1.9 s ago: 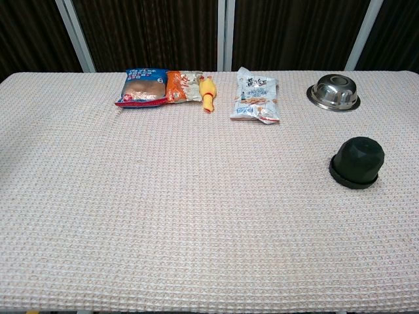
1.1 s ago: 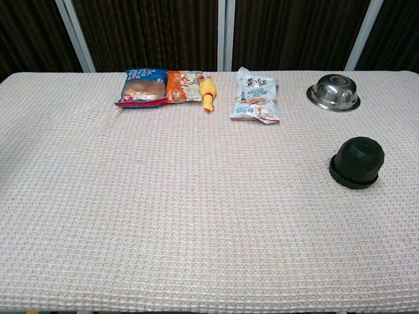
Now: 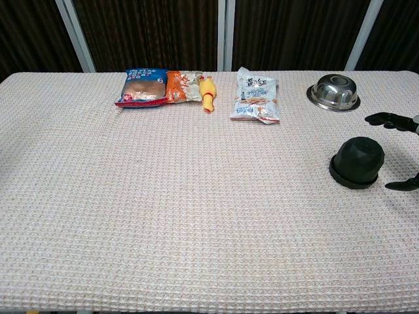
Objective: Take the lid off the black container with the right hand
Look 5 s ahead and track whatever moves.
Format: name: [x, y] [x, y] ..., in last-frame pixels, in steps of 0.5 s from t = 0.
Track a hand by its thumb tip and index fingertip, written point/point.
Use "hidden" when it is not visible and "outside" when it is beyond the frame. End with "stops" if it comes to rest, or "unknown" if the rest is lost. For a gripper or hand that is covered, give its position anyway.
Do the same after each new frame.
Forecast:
black dice cup lid: [359, 160] [359, 160] [359, 160] [359, 159] [360, 155] [367, 134] [380, 96] [384, 117] [406, 29] [400, 84] [342, 108]
black dice cup base: [354, 170] [354, 170] [354, 170] [354, 169] [354, 166] [360, 144] [369, 107] [376, 128] [400, 37] [393, 95] [337, 119]
right robot hand: [386, 186]/[366, 119] [368, 187]/[350, 125] [358, 187]/[340, 127] [356, 187]/[340, 128] [357, 183]/[341, 123] [362, 162]/[347, 109] [371, 128]/[356, 82] [379, 148]/[359, 105] outside [392, 135]/[375, 91] [340, 138]/[323, 92]

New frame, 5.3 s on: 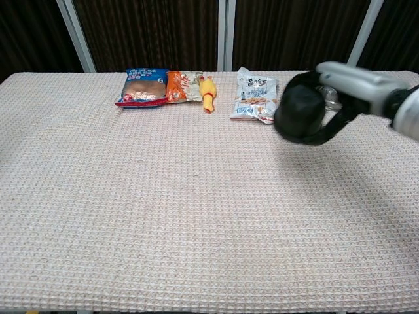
black dice cup lid: [301, 111] [351, 104] [296, 115] [350, 97] [366, 90] [306, 123] [379, 130] [366, 147] [356, 153] [358, 157] [356, 153]
black dice cup base: [297, 122] [347, 116] [292, 127] [345, 109] [361, 103] [300, 135] [371, 140] [360, 157] [353, 164] stops
right robot hand: [301, 140]/[283, 93] [351, 134]/[333, 90] [295, 145]/[277, 100] [349, 128]/[328, 85] [365, 123]/[345, 78] [303, 154]/[285, 108] [376, 159]/[356, 118] [364, 174]/[344, 135] [358, 180]/[335, 133] [365, 179]/[342, 114] [363, 169]/[343, 105]

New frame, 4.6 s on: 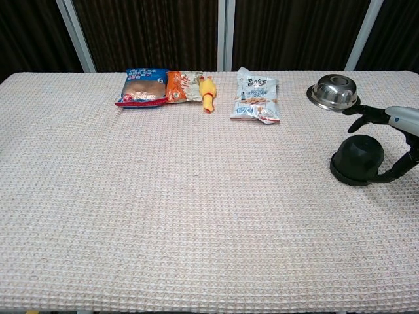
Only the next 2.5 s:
black dice cup lid: [358, 158] [356, 151] [379, 131] [403, 140] [409, 154] [409, 154]
right robot hand: [367, 179]/[344, 112] [362, 167]/[342, 103] [385, 144]/[371, 80] [412, 142]/[405, 78] outside outside

